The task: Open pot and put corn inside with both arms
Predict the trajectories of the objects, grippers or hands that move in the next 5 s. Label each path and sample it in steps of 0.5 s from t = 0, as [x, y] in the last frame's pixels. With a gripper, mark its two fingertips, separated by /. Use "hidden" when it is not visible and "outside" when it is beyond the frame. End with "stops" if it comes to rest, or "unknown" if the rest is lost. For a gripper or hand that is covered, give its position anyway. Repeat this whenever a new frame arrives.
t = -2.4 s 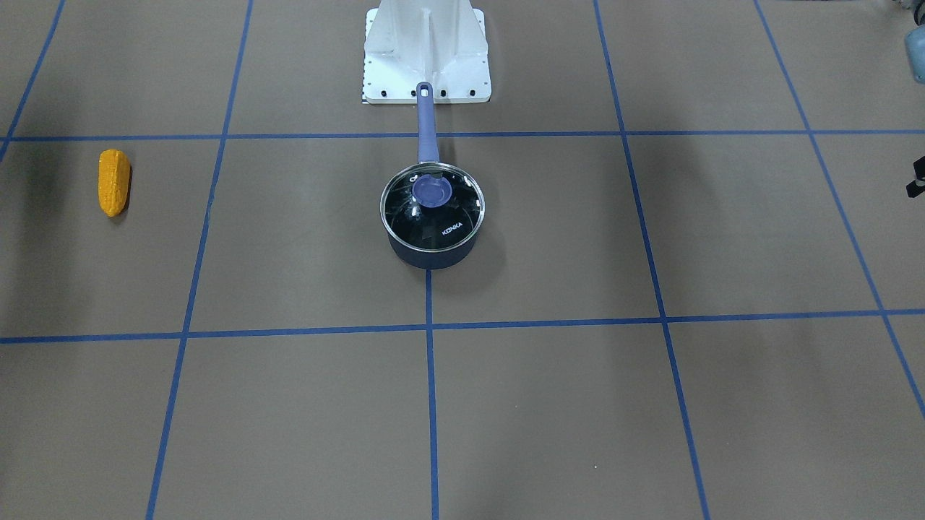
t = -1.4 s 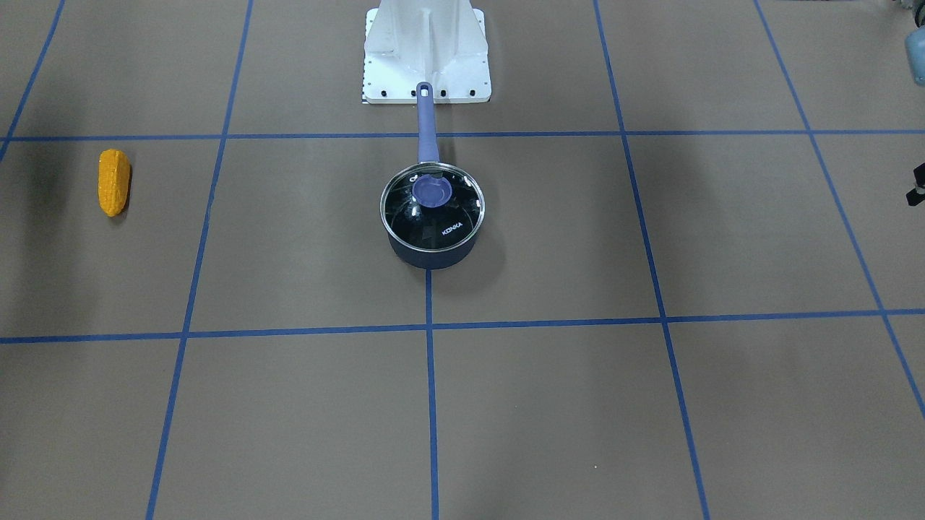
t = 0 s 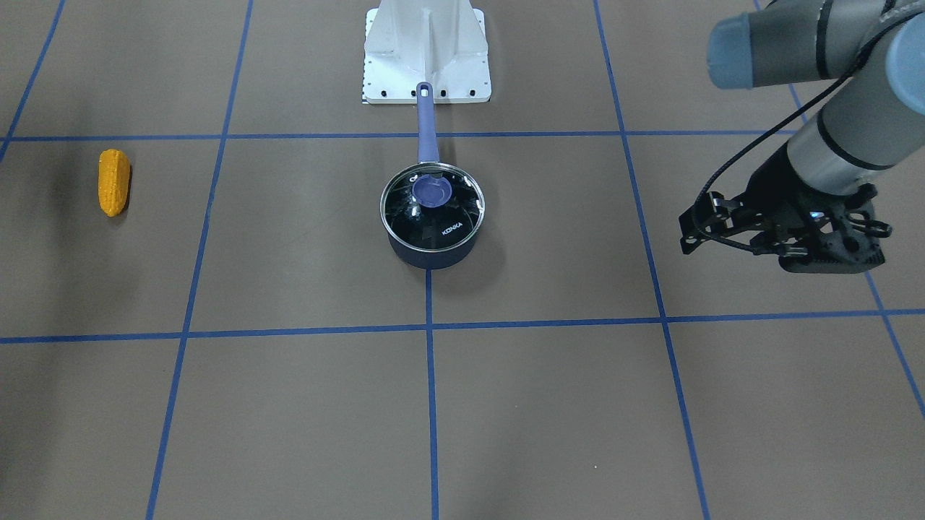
robot's left gripper: [750, 250]/[686, 248] [647, 229]/[582, 230] [546, 205]/[483, 206] [490, 199]/[431, 196] [469, 197]/[413, 193] [464, 197]/[410, 193] [459, 194]/[406, 190] [456, 194]/[407, 190] [452, 194]/[410, 191] [449, 193]/[412, 190] [457, 198]/[417, 195]
robot's right gripper: outside [48, 198]/outside [78, 185]/[17, 197] [97, 172]/[39, 183] [119, 167]/[64, 178] [123, 166]/[69, 178] [125, 167]/[71, 178] [125, 167]/[71, 179] stops

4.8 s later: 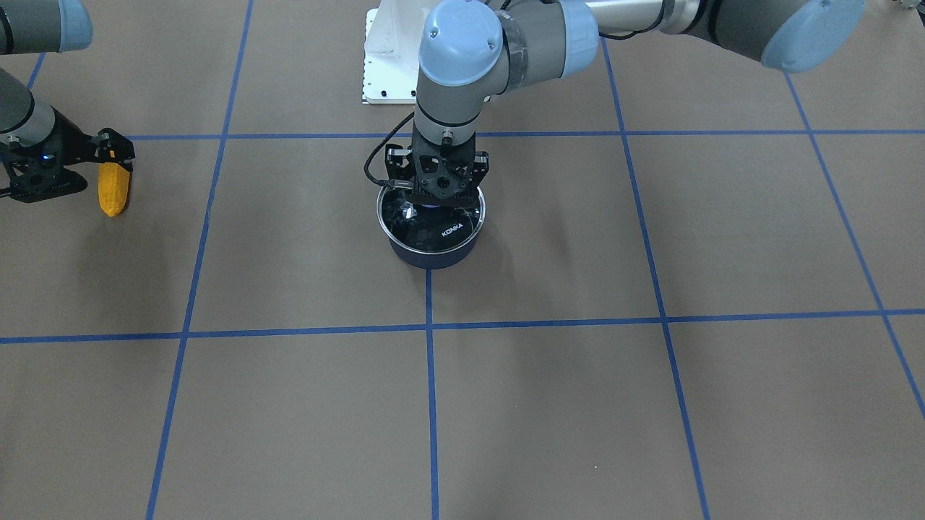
yellow corn cob: [113, 182] [113, 182] [113, 182] [113, 182] [113, 182] [113, 182] [115, 182] [130, 184] [171, 184] [213, 185] [287, 174]
glass lid with blue knob: [429, 208] [471, 220] [513, 232] [553, 240] [589, 244] [625, 247] [650, 250] [657, 250] [685, 248] [712, 247] [730, 255]
robot's left gripper: [451, 195]/[413, 191] [482, 208]/[440, 205] [544, 218]/[500, 214] [585, 220]/[541, 215] [647, 229]/[603, 222] [672, 234]/[628, 227] [675, 235]/[631, 227] [679, 235]/[635, 228] [699, 236]/[656, 227] [737, 237]/[696, 227] [768, 239]/[728, 228]
robot's right gripper: [130, 168]/[76, 180] [131, 174]/[77, 186] [140, 177]/[89, 189] [140, 178]/[90, 190] [140, 177]/[89, 189] [142, 176]/[94, 188] [138, 181]/[109, 189] [138, 182]/[119, 188] [170, 187]/[151, 194] [225, 186]/[206, 193] [303, 168]/[282, 175]

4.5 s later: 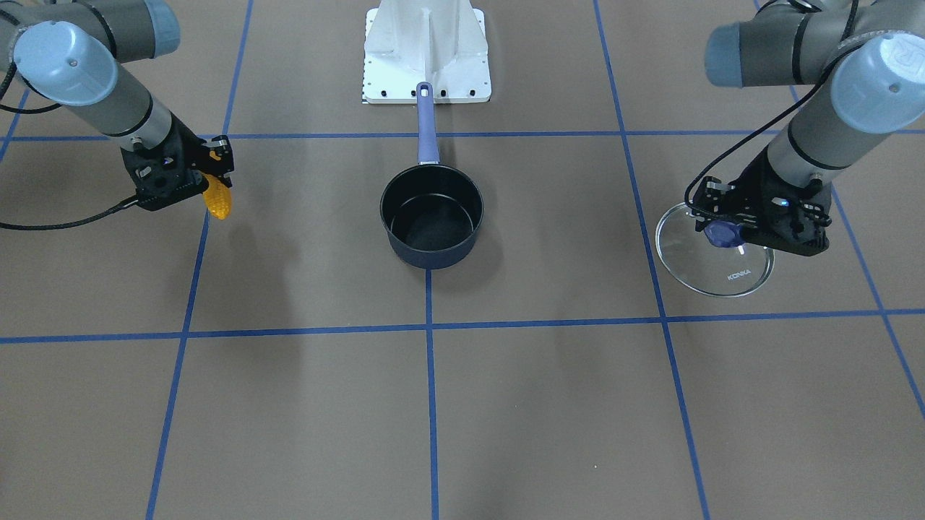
yellow corn cob: [215, 185] [292, 173] [353, 167] [380, 173] [407, 180] [429, 187] [426, 199] [423, 210] [421, 218] stops
glass lid with blue knob: [714, 247] [731, 256] [740, 263] [728, 267] [717, 271] [708, 275] stops
robot's left gripper: [740, 237]/[699, 227] [768, 239]/[729, 229] [765, 258]/[728, 247] [746, 268]/[711, 257] [735, 270]/[701, 259] [734, 270]/[700, 259] [738, 271]/[697, 257] [758, 276]/[708, 259] [877, 279]/[817, 266] outside/[893, 225] outside/[904, 215]
robot's right gripper: [229, 185]/[210, 193] [308, 167]/[287, 173] [381, 161]/[359, 165] [429, 167]/[407, 171] [437, 169]/[415, 173] [439, 181]/[418, 185] [441, 180]/[415, 185] [453, 176]/[400, 187] [384, 217]/[324, 224] [260, 271]/[192, 269] [71, 280]/outside

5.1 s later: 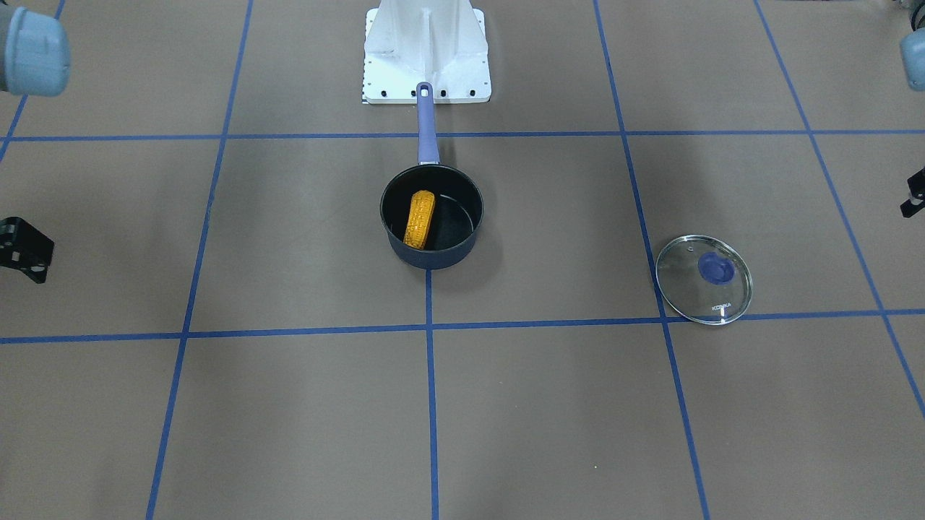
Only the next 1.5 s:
robot's right gripper: [42, 276]/outside outside outside outside

